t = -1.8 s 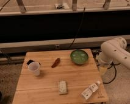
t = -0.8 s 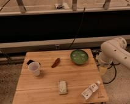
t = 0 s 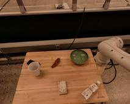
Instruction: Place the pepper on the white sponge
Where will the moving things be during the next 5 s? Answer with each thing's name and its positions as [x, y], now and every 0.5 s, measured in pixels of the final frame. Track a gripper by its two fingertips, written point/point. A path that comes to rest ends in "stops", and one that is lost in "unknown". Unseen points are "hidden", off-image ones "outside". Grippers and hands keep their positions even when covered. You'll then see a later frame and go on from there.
robot's right gripper: [98, 74]/[94, 60] [89, 71]/[84, 57] [82, 69]/[76, 56] [76, 67]/[70, 55] [72, 66]/[65, 55] [69, 66]/[61, 55] [68, 65]/[59, 55] [67, 64]/[57, 55] [65, 64]/[56, 55] [64, 64]/[55, 56] [63, 65]/[54, 58]

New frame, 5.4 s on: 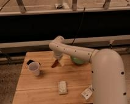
dark red pepper: [56, 63] [56, 63] [56, 63] [56, 63] [56, 63] [56, 63] [56, 63] [56, 64] [57, 63] [57, 63] [59, 66]
robot's right gripper: [62, 66]/[54, 58] [61, 68]/[54, 59] [61, 69]/[54, 60] [60, 69]/[54, 61] [59, 70]/[53, 62] [59, 70]/[53, 62] [57, 68]/[54, 65] [56, 66]/[55, 66] [56, 65]/[55, 65] [57, 66]/[56, 65] [58, 68]/[58, 68]

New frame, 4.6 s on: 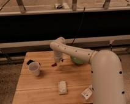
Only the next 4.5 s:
dark red pepper: [57, 63] [59, 66] [61, 69] [63, 73] [63, 76] [63, 80] [63, 81] [64, 82] [64, 82] [66, 81]
robot's right gripper: [57, 66]/[57, 65] [59, 69]/[58, 68] [60, 72]/[60, 71] [62, 75]/[61, 74] [62, 78]/[62, 78] [62, 81]/[62, 81] [63, 84]/[63, 83] [65, 86]/[62, 82] [68, 88]/[60, 80] [69, 89]/[60, 78]

